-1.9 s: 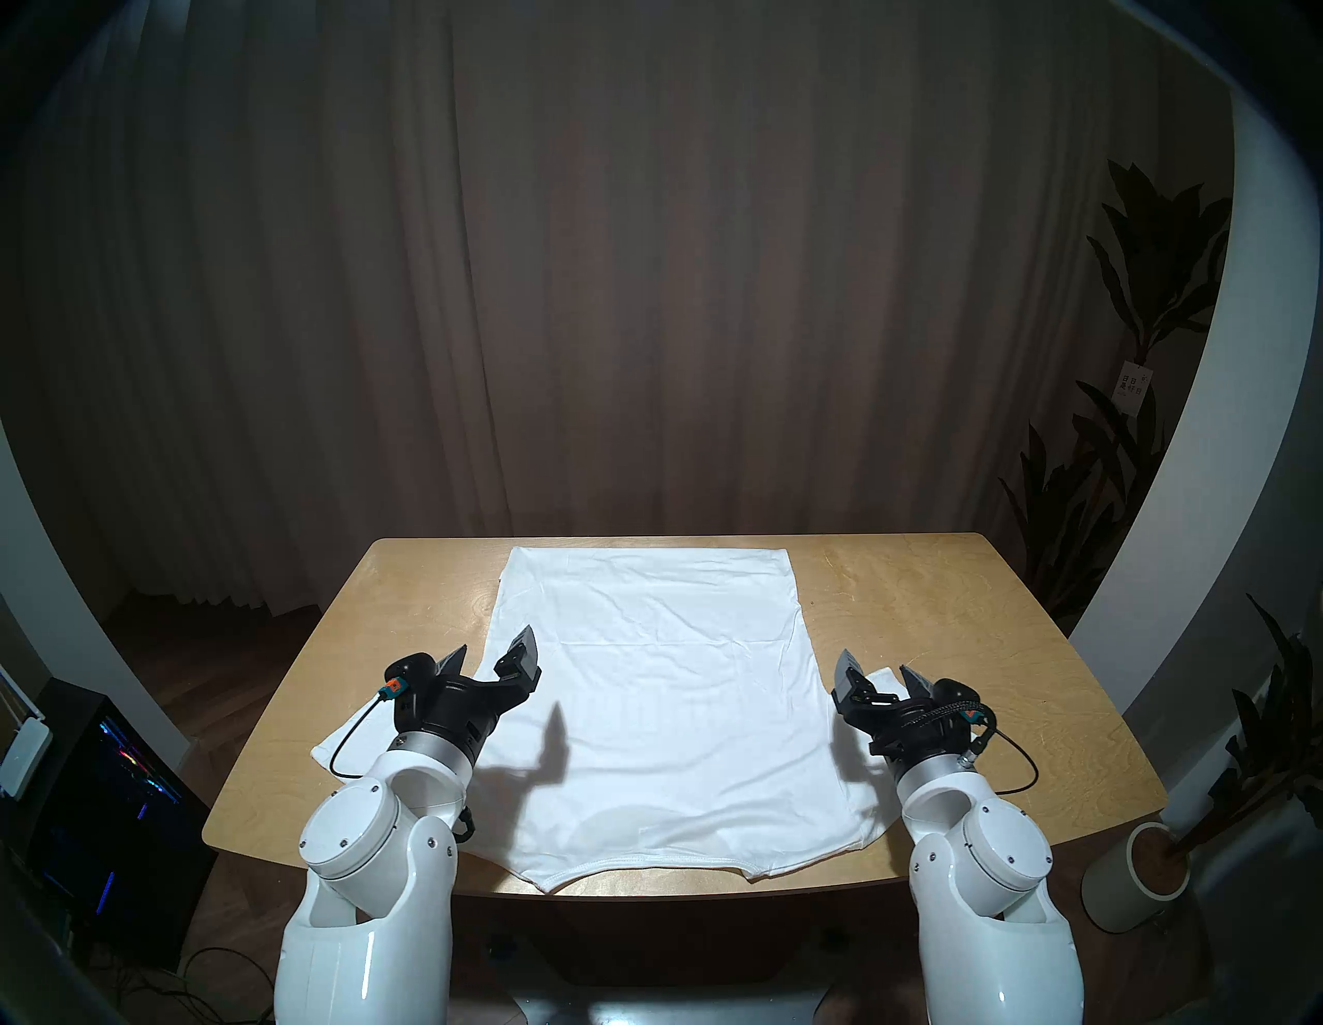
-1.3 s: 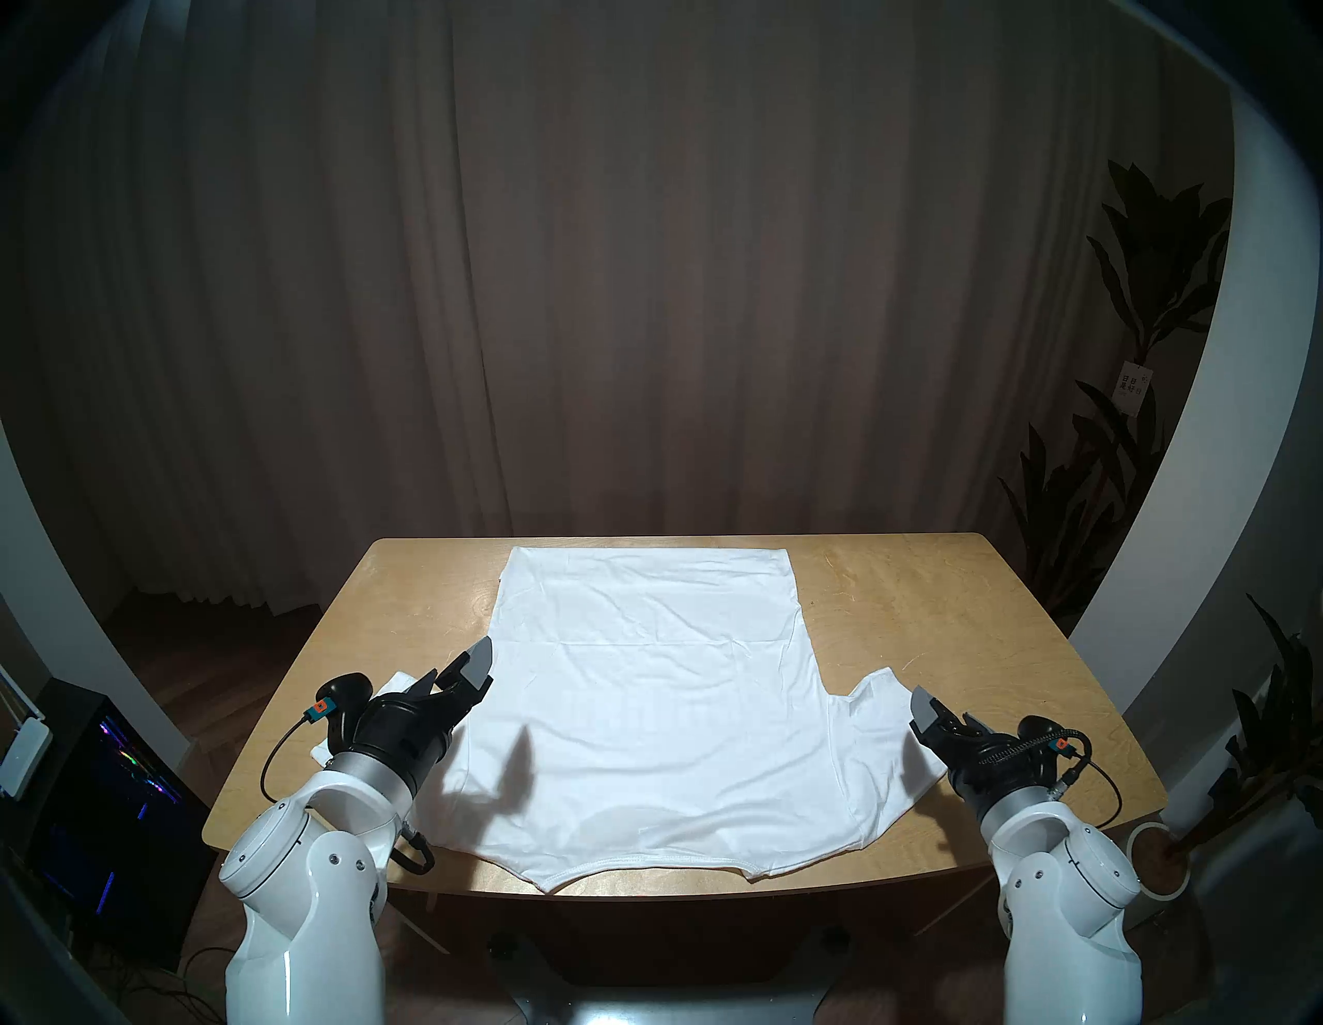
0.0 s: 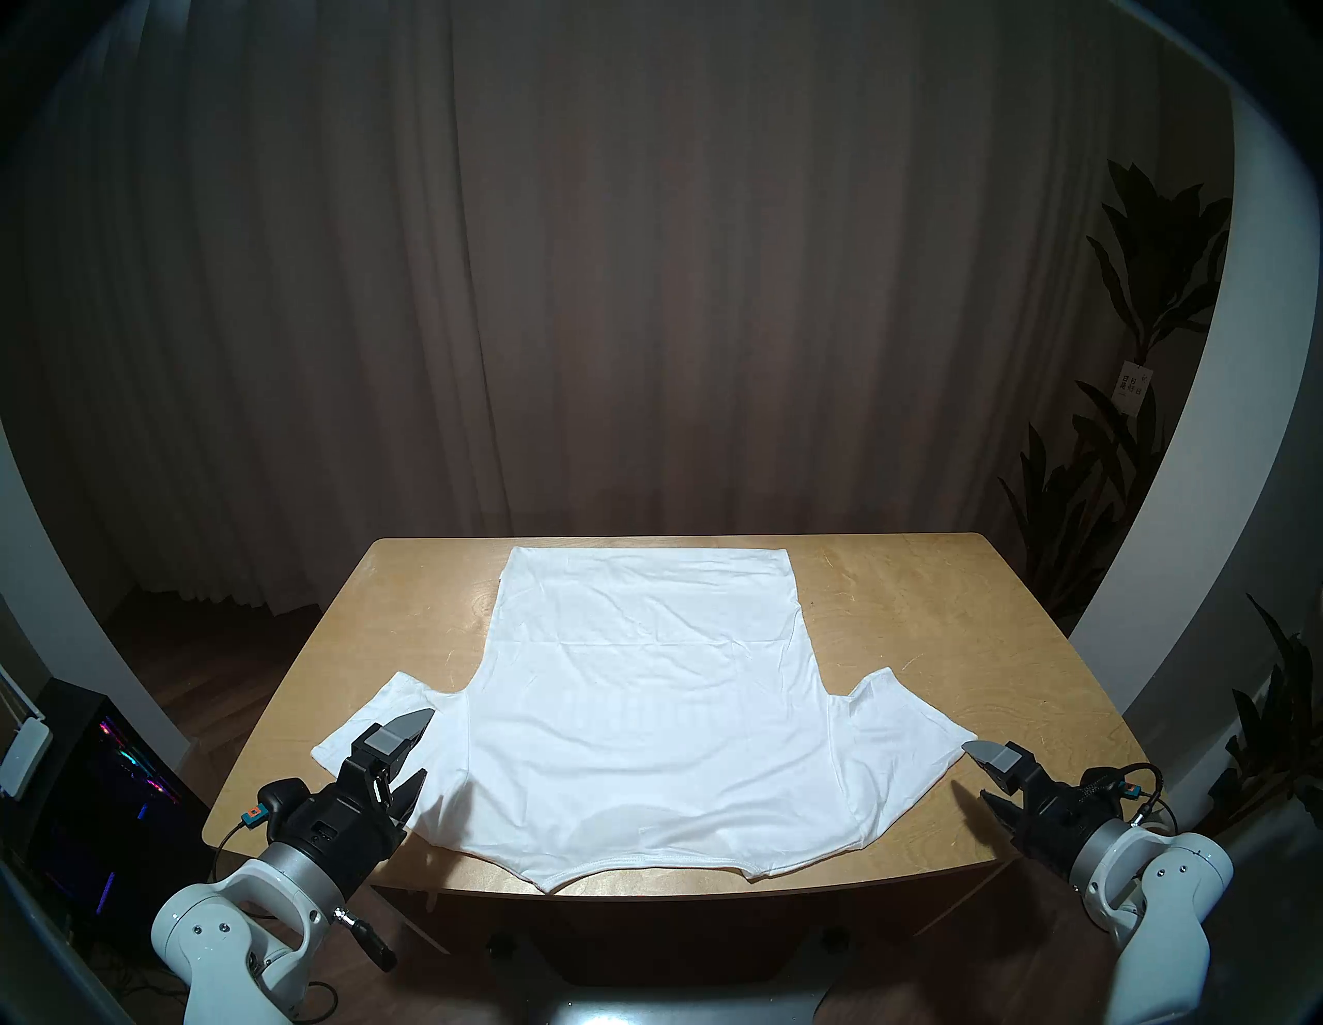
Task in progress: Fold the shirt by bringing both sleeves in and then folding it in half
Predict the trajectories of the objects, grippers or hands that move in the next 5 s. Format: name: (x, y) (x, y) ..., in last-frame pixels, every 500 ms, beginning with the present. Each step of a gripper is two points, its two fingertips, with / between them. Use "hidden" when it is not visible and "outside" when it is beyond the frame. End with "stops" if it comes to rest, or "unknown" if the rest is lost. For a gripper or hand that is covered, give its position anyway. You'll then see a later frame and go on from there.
robot's left gripper: (427, 770)/(433, 717) (410, 776)/(414, 720) (402, 775)/(407, 718) (370, 780)/(375, 722) (355, 784)/(358, 726) (356, 788)/(358, 730) (338, 799)/(337, 742) (328, 818)/(324, 760) (326, 814)/(323, 758) (331, 804)/(334, 748) (338, 796)/(345, 740)
robot's right gripper: (981, 791)/(963, 746) (978, 788)/(955, 739) (963, 769)/(941, 723) (943, 750)/(919, 707) (907, 739)/(906, 737) (875, 710)/(874, 708) (805, 691)/(804, 690) (741, 700)/(736, 697) (732, 697)/(695, 677) (693, 673)/(662, 651) (772, 619)/(746, 593)

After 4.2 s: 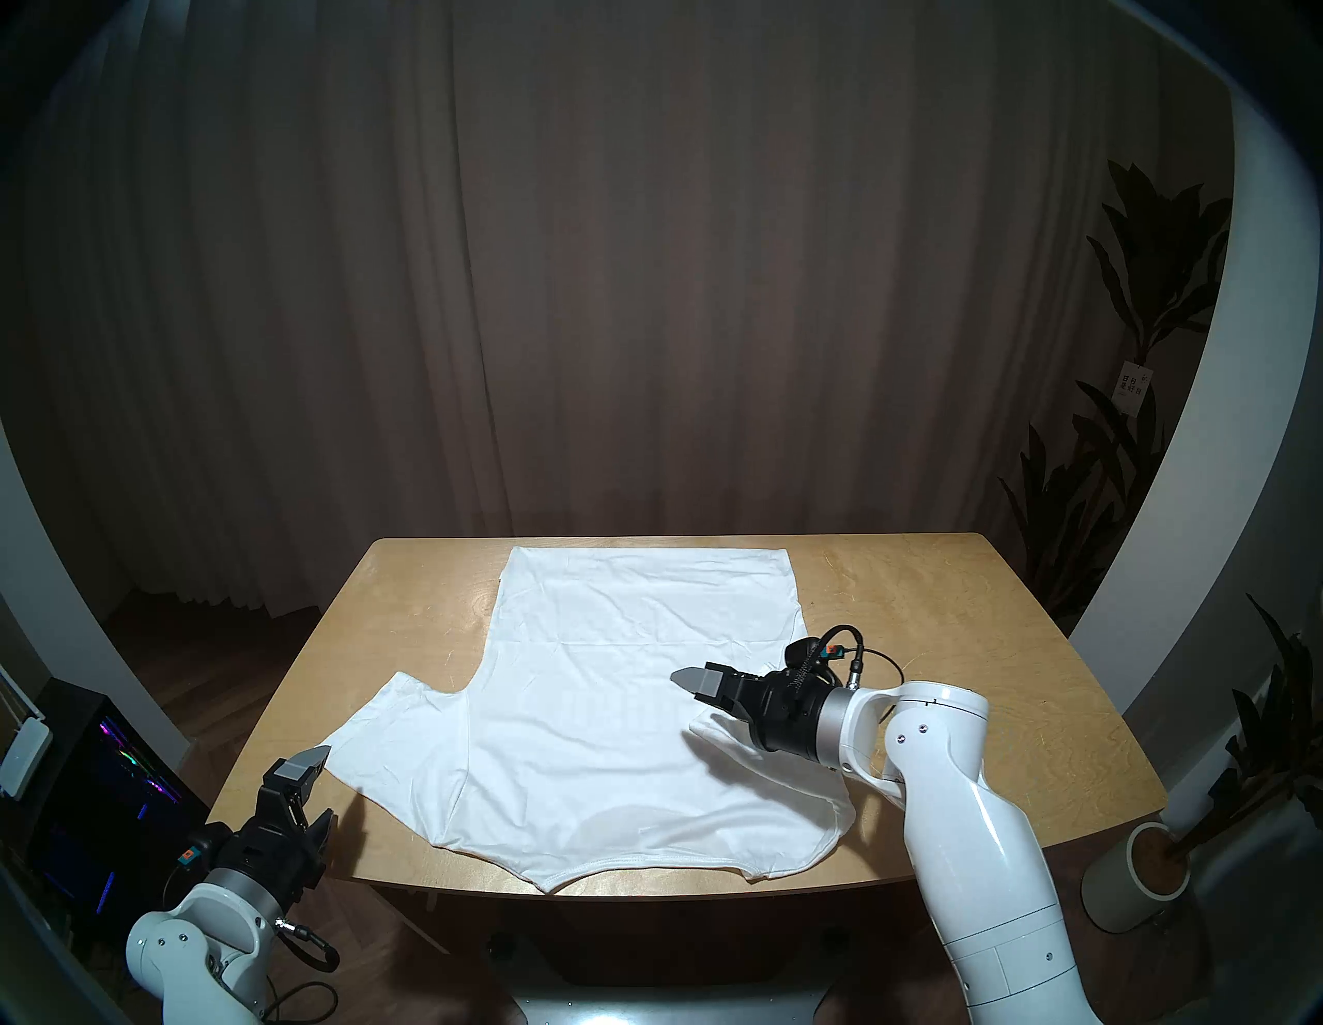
white T-shirt with red lettering: (620, 727) (620, 727) (620, 727) (621, 727) (621, 727) (623, 727) (625, 727) (633, 725) (651, 723) stops
robot's left gripper: (331, 810)/(329, 754) (324, 800)/(327, 744) (344, 799)/(355, 743) (341, 785)/(359, 730) (345, 772)/(370, 720) (360, 761)/(369, 747) (371, 746)/(372, 745) (399, 706)/(400, 704) (494, 691)/(495, 690) (555, 721)/(569, 713) (528, 731)/(573, 704)
robot's right gripper: (708, 699)/(673, 678) (731, 642)/(702, 618) (787, 616)/(762, 589) (819, 625)/(794, 595) (833, 626)/(809, 594) (839, 628)/(816, 596) (834, 637)/(810, 605) (840, 639)/(818, 606) (860, 652)/(838, 619) (886, 670)/(866, 636) (888, 673)/(870, 641)

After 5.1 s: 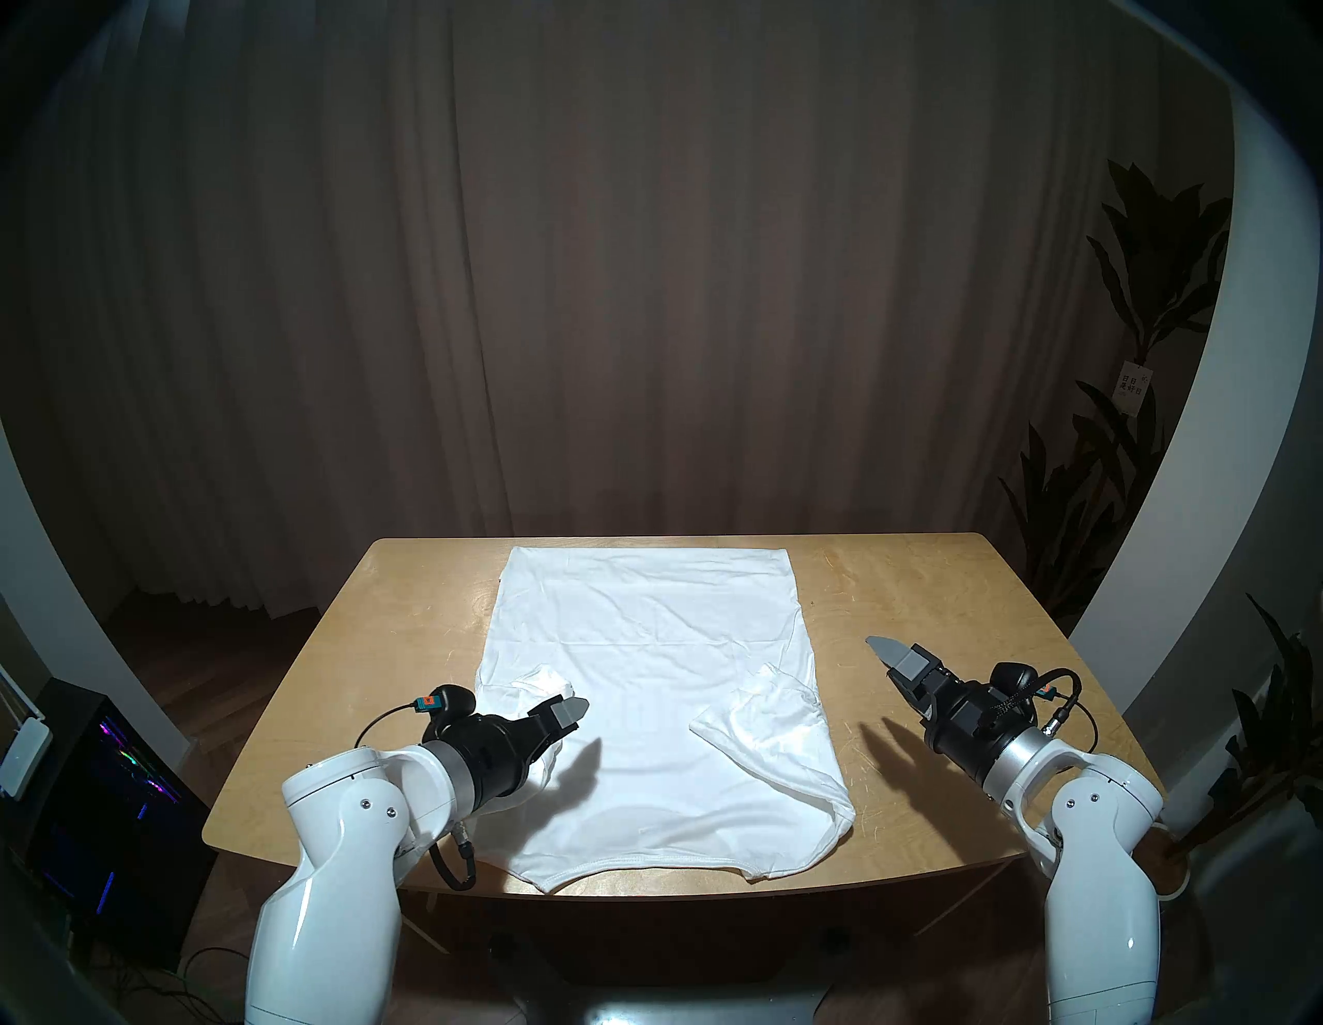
robot's left gripper: (539, 734)/(583, 707) (557, 724)/(598, 695) (609, 735)/(648, 705) (592, 684)/(630, 654) (485, 733)/(524, 700) (442, 784)/(479, 754) (432, 815)/(468, 792) (447, 801)/(478, 789) (460, 805)/(486, 800) (482, 784)/(506, 781) (502, 786)/(504, 786)
robot's right gripper: (886, 672)/(867, 640) (889, 671)/(870, 639) (883, 671)/(863, 640) (888, 677)/(864, 647) (873, 705)/(843, 677) (874, 745)/(839, 724) (858, 765)/(819, 749) (835, 764)/(794, 750) (824, 756)/(782, 742) (824, 755)/(781, 739) (797, 761)/(796, 761)

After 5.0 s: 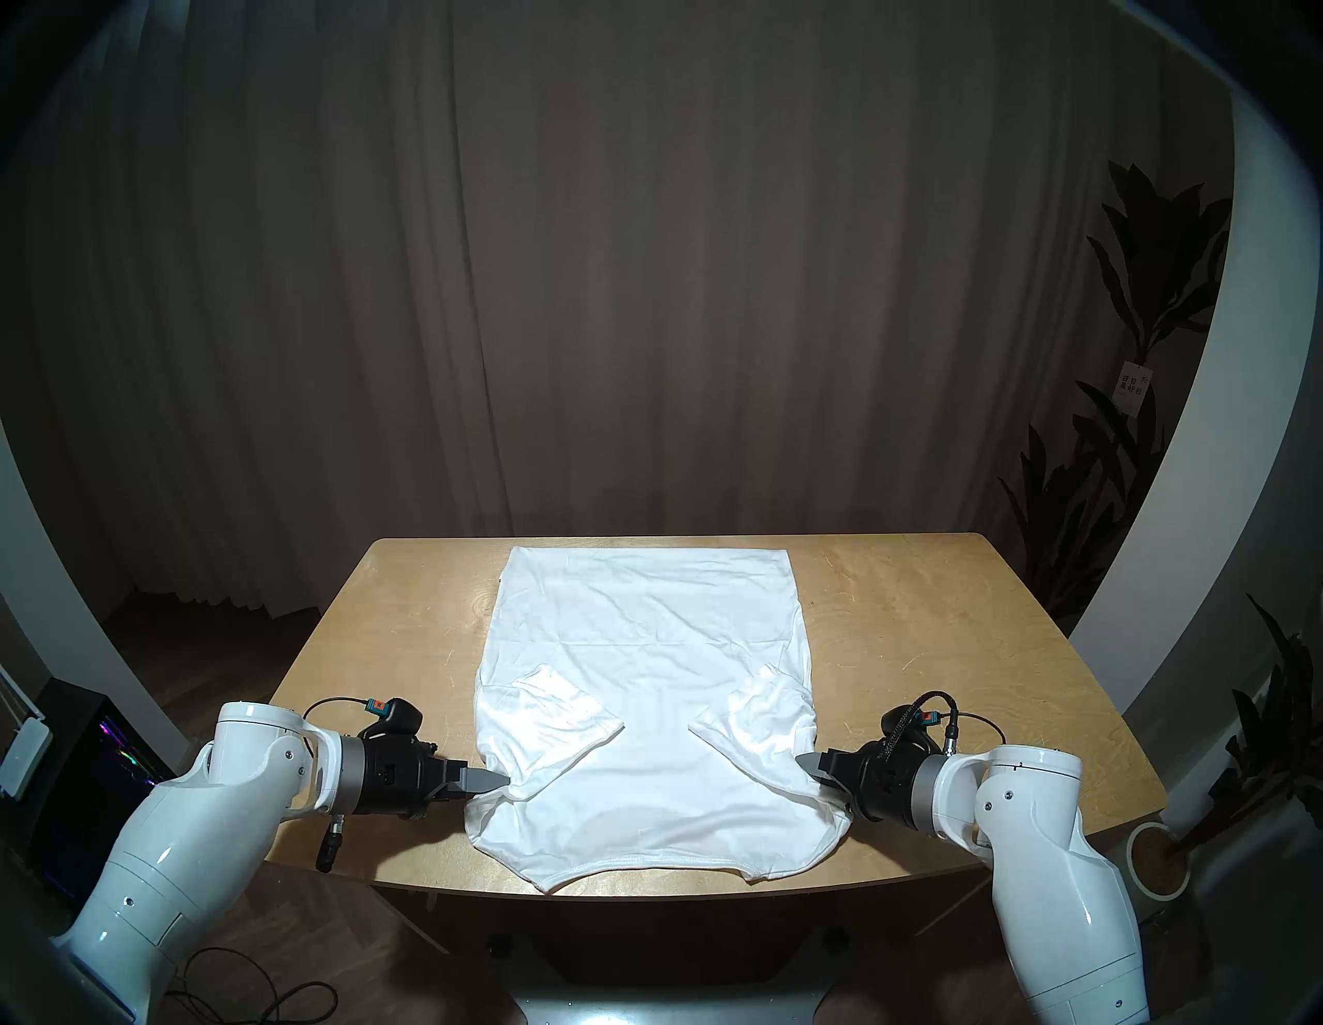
white T-shirt with red lettering: (655, 723) (657, 723) (657, 723) (656, 724) (654, 725) (652, 719) (651, 711) (646, 726) (639, 740) (630, 748) (628, 734)
robot's left gripper: (502, 786)/(504, 786) (501, 794)/(503, 794) (501, 798)/(502, 798) (500, 801)/(501, 800) (488, 803)/(489, 802) (467, 775)/(468, 774) (456, 766)/(457, 765) (445, 794)/(446, 794) (423, 814)/(424, 813) (397, 846)/(398, 845) (386, 839)/(387, 838)
robot's right gripper: (797, 761)/(796, 761) (830, 758)/(796, 744) (830, 773)/(793, 760) (809, 780)/(788, 771) (801, 768)/(800, 767) (822, 715)/(821, 715) (831, 707)/(830, 706) (835, 714)/(834, 713) (841, 717)/(840, 716) (838, 717)/(838, 716) (827, 692)/(827, 691)

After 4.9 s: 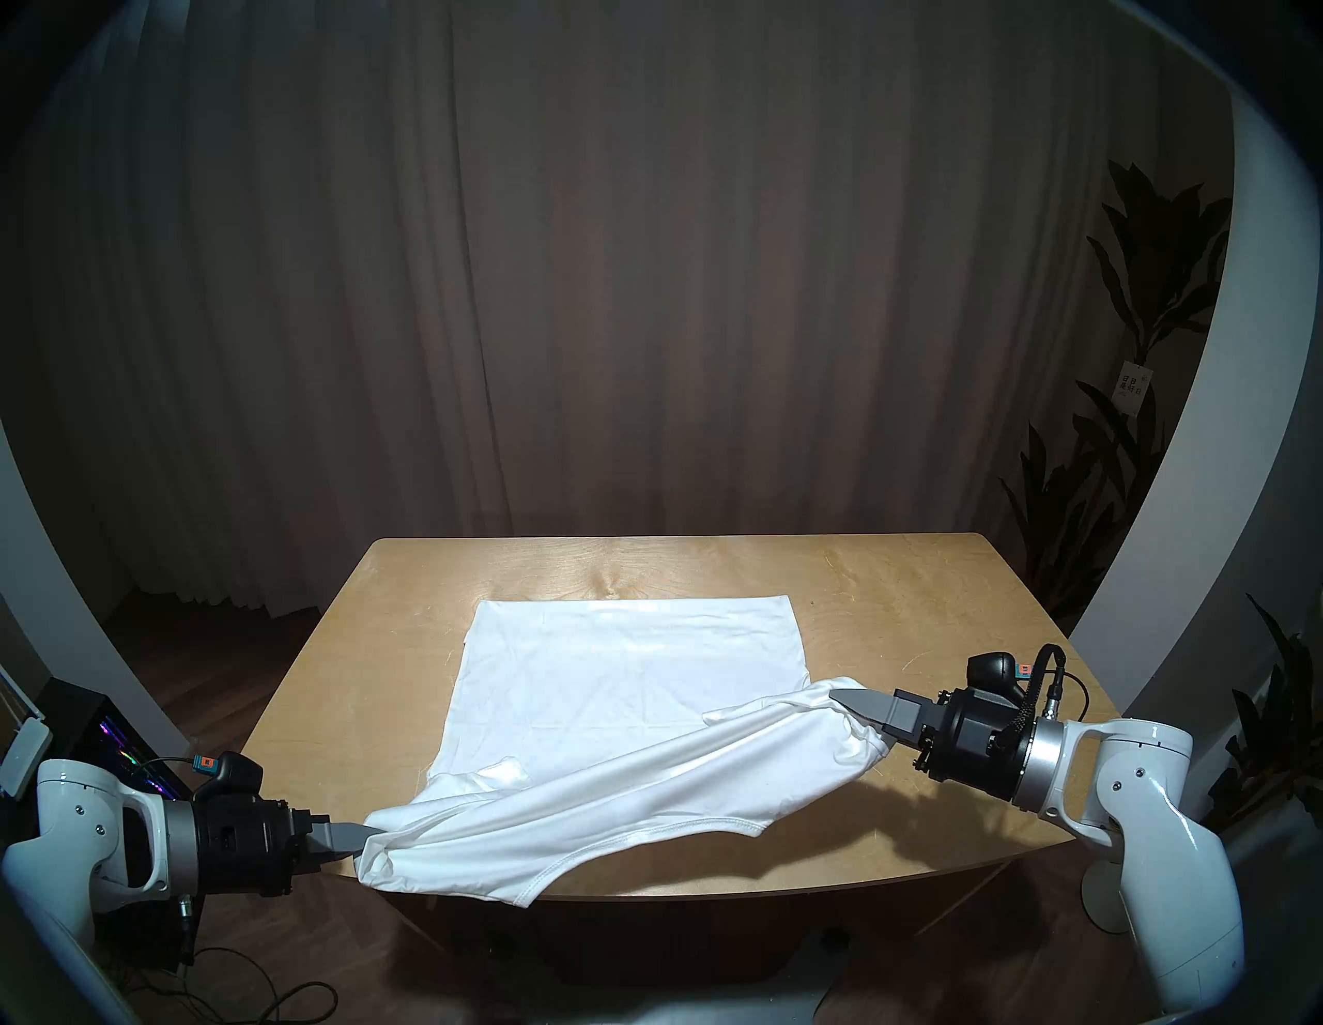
white T-shirt with red lettering: (628, 740) (628, 713) (628, 694) (626, 688) (629, 680) (635, 672) (638, 668) (639, 666) stops
robot's left gripper: (384, 841)/(385, 841) (399, 772)/(400, 771) (410, 712)/(412, 712) (416, 695)/(417, 694) (434, 681)/(435, 680) (440, 653)/(442, 652) (453, 644)/(454, 643) (460, 621)/(461, 621) (462, 606)/(463, 605) (469, 594)/(471, 593) (482, 596)/(483, 594)
robot's right gripper: (832, 694)/(832, 693) (819, 680)/(817, 680) (827, 660)/(826, 659) (811, 657)/(810, 656) (804, 623)/(803, 622) (810, 604)/(809, 603) (810, 600)/(808, 599) (806, 606)/(804, 605) (788, 610)/(786, 609) (779, 608)/(778, 607) (785, 599)/(783, 598)

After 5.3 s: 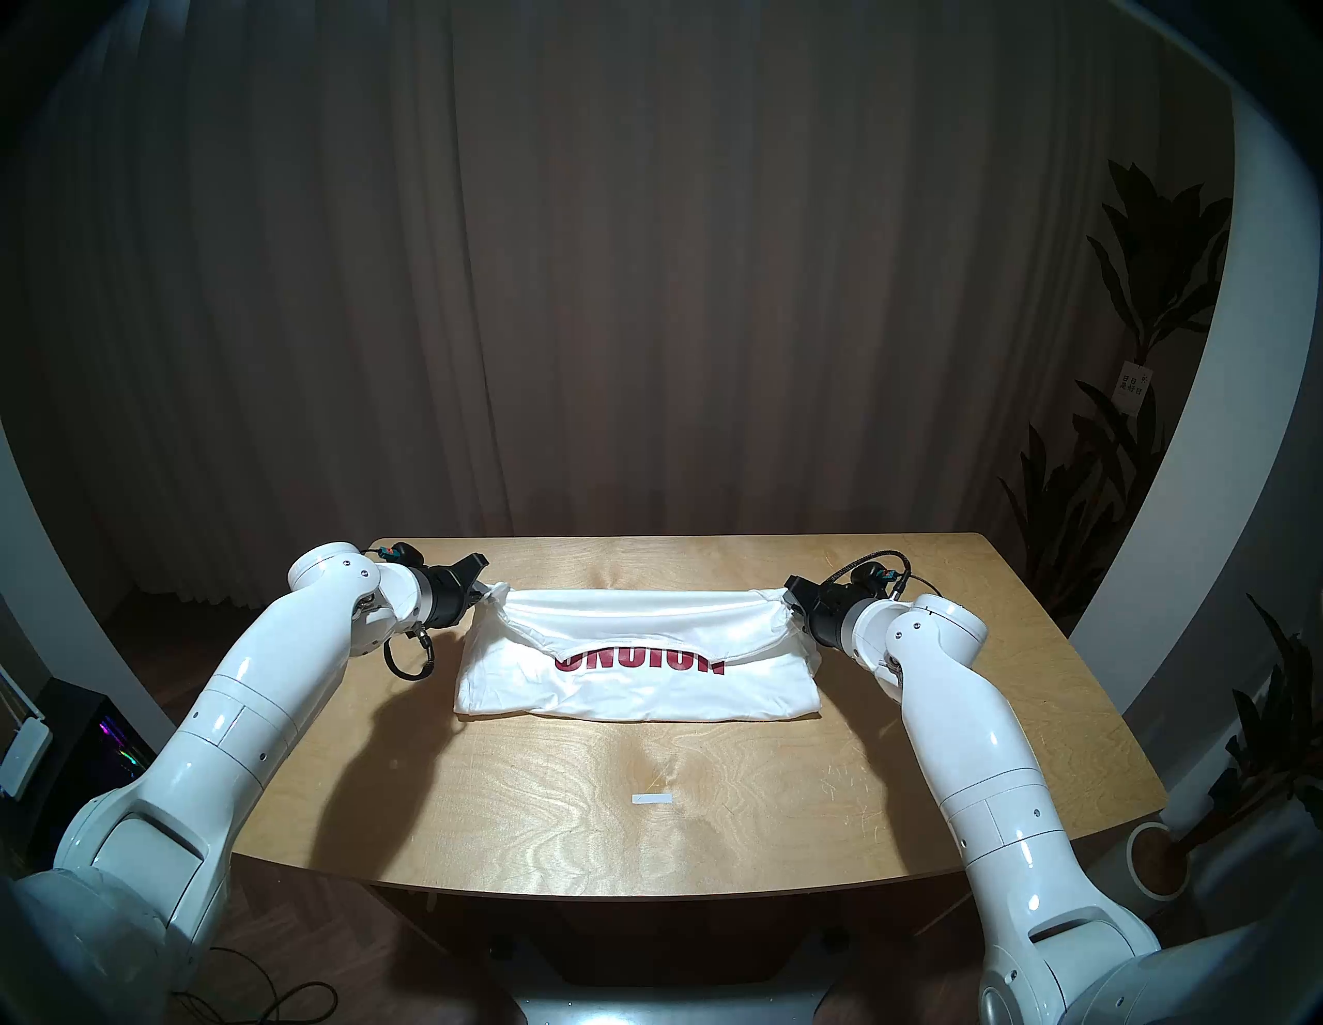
robot's left gripper: (487, 595)/(488, 594) (481, 600)/(498, 584) (456, 613)/(492, 580) (415, 601)/(449, 569) (449, 605)/(467, 586) (461, 630)/(486, 601) (477, 646)/(502, 613) (476, 657)/(499, 624) (470, 670)/(493, 638) (476, 639)/(500, 617) (426, 647)/(470, 625)
robot's right gripper: (787, 596)/(785, 595) (786, 594)/(784, 593) (798, 596)/(765, 566) (835, 570)/(801, 541) (843, 609)/(808, 582) (870, 645)/(836, 617) (882, 654)/(850, 625) (879, 659)/(849, 630) (864, 650)/(837, 619) (854, 637)/(832, 606) (849, 630)/(833, 597)

